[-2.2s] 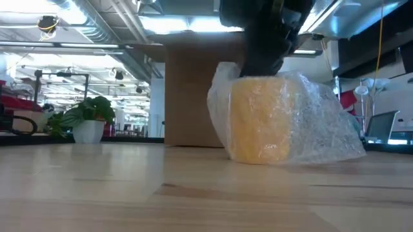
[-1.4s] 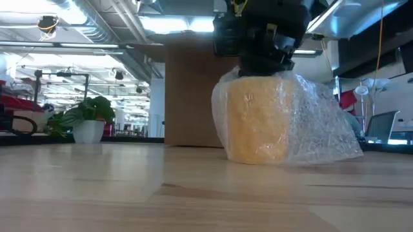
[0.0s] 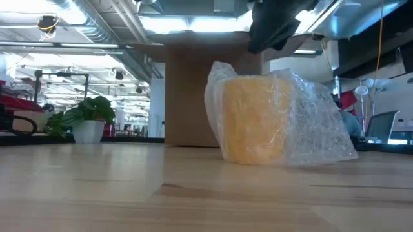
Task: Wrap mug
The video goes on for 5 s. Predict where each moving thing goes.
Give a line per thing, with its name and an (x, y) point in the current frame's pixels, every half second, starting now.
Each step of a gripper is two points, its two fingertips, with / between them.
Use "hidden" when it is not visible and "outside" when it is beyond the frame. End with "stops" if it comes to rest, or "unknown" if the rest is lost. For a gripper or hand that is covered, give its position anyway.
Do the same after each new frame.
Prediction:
bubble-wrapped yellow mug: (273, 117) (273, 117) (273, 117) (263, 101) (228, 47) (207, 0) (210, 0) hidden hidden hidden hidden
right gripper: (252, 53)/(274, 50) (255, 90)/(260, 82) (253, 120)/(248, 113) (240, 102)/(239, 95) (221, 71)/(226, 70) outside outside outside (204, 84)/(210, 82) (203, 92)/(210, 90) (202, 94)/(211, 93)

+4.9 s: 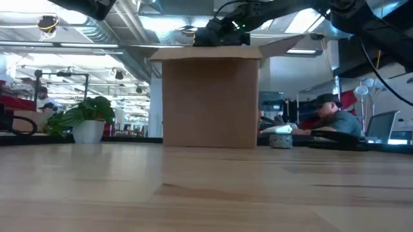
cardboard box: (210, 93) (208, 90) (206, 88) stops
right gripper: (201, 97)/(210, 95) (203, 83)/(215, 83) (205, 70)/(221, 71) (197, 37)/(221, 41) outside outside outside outside outside (331, 28)/(335, 15) (335, 53)/(339, 41)

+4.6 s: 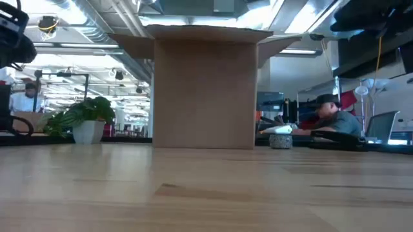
right gripper: (331, 28)/(335, 15) (336, 59)/(339, 48) (341, 90)/(344, 80) (346, 121)/(348, 112) (350, 130)/(352, 121) (347, 138)/(350, 130) (340, 134)/(345, 127) (341, 79)/(349, 75) (347, 33)/(358, 36) (340, 52)/(350, 52) (334, 71)/(342, 67)

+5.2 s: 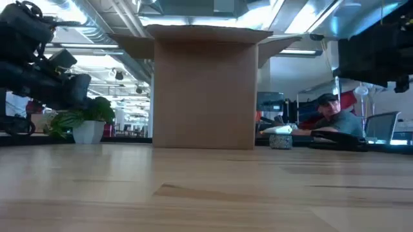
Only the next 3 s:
left gripper: (83, 104)/(93, 104) (77, 105)/(87, 105) (72, 106)/(83, 106) stops

